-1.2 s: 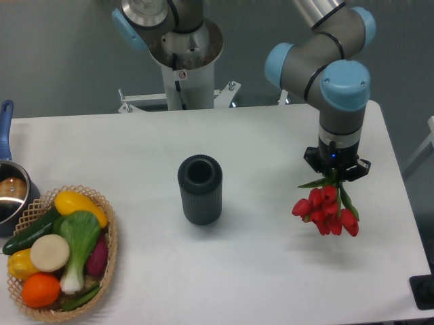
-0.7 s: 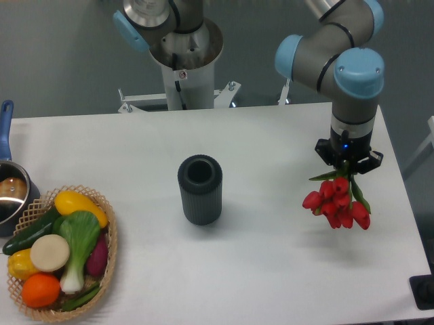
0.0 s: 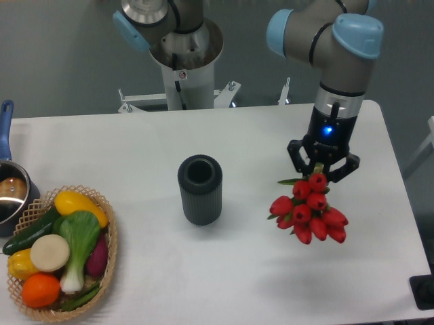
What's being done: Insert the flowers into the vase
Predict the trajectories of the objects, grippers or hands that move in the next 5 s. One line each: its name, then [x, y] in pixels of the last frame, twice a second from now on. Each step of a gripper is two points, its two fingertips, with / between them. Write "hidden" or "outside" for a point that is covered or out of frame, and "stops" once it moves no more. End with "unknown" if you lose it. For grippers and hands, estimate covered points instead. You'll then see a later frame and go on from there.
red tulip bouquet: [310, 207] [282, 193] [260, 153] [241, 133] [223, 121] [213, 134] [201, 153] [196, 161] [198, 163] [197, 165] [199, 154]
gripper: [315, 191]/[315, 191] [278, 193]/[278, 193] [254, 160]/[254, 160] [232, 137]/[232, 137] [216, 132]/[216, 132] [213, 141]/[213, 141] [194, 164]/[194, 164] [191, 166]/[189, 164] [208, 171]/[193, 160] [225, 177]/[190, 151] [240, 173]/[204, 150]

